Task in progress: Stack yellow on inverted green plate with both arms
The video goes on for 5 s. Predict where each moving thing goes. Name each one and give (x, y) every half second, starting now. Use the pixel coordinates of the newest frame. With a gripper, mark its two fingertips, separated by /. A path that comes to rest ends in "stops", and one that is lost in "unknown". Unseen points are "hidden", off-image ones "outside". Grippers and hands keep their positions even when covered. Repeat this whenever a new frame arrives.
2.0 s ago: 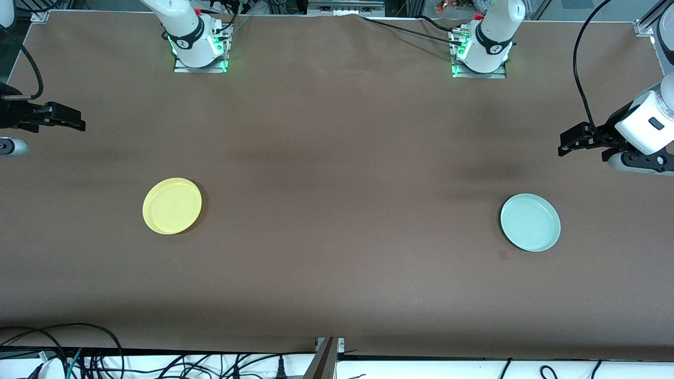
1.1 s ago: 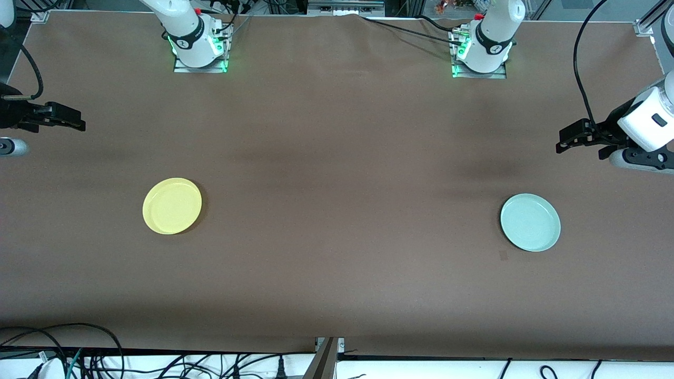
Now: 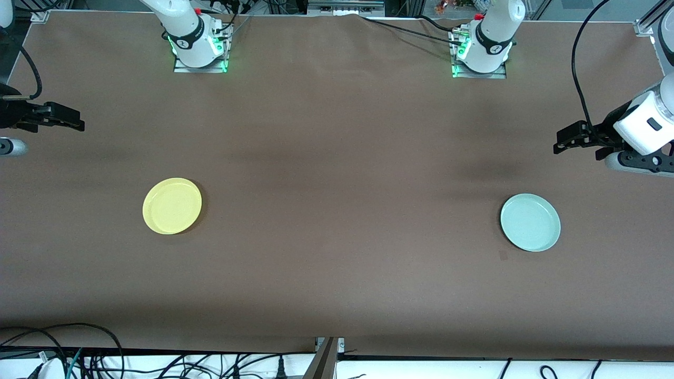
robot's left gripper: (556, 150)/(595, 155) (556, 150)/(595, 155) (556, 150)/(595, 155) (555, 150)/(594, 156) (555, 150)/(594, 156) (551, 155)/(589, 160) (545, 171)/(579, 174) (541, 196)/(574, 198) (546, 203)/(575, 204) (543, 206)/(572, 207) (546, 209)/(566, 209)

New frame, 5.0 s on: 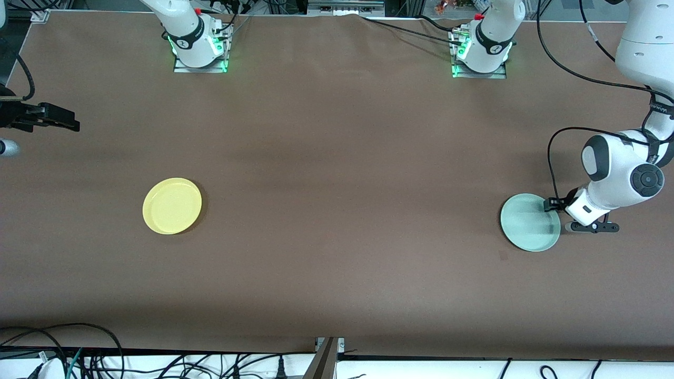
pale green plate: (530, 222) (528, 210) (523, 210) (506, 193) (472, 173) (432, 162) (402, 170) (388, 185) (380, 183) (367, 177) (355, 172)
robot's left gripper: (546, 209)/(566, 209) (552, 210)/(555, 210) (553, 211)/(554, 211) (539, 196)/(540, 196) (496, 177)/(497, 177) (455, 156)/(456, 156) (412, 159)/(413, 158) (394, 170)/(394, 170) (385, 167)/(386, 166) (375, 161)/(376, 159) (341, 153)/(350, 145)
robot's right gripper: (34, 127)/(76, 127) (34, 127)/(76, 127) (34, 127)/(76, 127) (30, 127)/(72, 127) (30, 127)/(72, 127) (30, 127)/(72, 127) (30, 127)/(72, 127) (30, 127)/(72, 127) (36, 135)/(77, 135) (60, 168)/(97, 169) (110, 202)/(138, 204)

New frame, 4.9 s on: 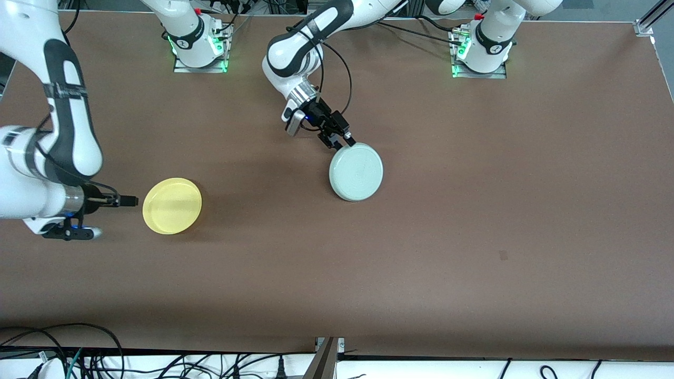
yellow plate: (172, 205) (172, 205) (172, 205) (172, 205) (176, 201) (210, 201) (244, 200) (316, 190) (342, 179) (347, 172) (347, 170)
robot's left gripper: (347, 154)/(355, 146) (306, 153)/(323, 150) (293, 159)/(319, 157) (291, 155)/(322, 149) (337, 161)/(368, 146) (407, 155)/(442, 139) (487, 150)/(523, 138) (554, 123)/(595, 121) (564, 136)/(608, 141) (570, 135)/(614, 141) (570, 131)/(615, 137)
robot's right gripper: (104, 199)/(134, 201) (125, 199)/(152, 201) (128, 196)/(152, 198) (138, 198)/(152, 199) (146, 198)/(147, 198) (152, 206)/(153, 206) (210, 201)/(210, 201) (292, 186)/(292, 186) (314, 173)/(315, 173) (319, 167)/(320, 167) (320, 165)/(320, 165)

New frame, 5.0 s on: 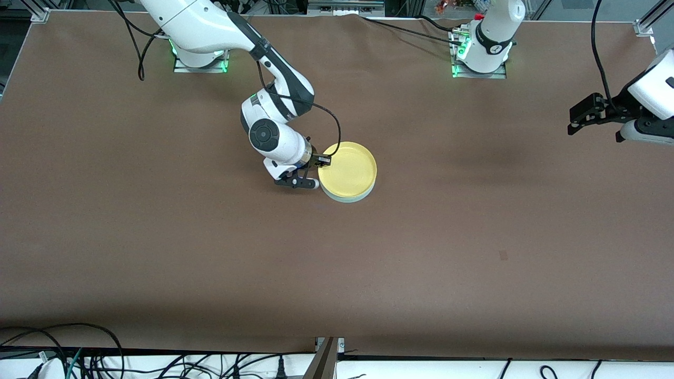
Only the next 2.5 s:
robot's left gripper: (571, 131)/(615, 137) (569, 129)/(612, 135) (568, 139)/(610, 144) (561, 142)/(602, 148) (569, 143)/(611, 148) (566, 142)/(609, 148)
robot's right gripper: (320, 165)/(320, 165) (312, 169)/(326, 170) (245, 189)/(276, 191) (149, 185)/(185, 185) (103, 157)/(142, 156) (46, 123)/(91, 123)

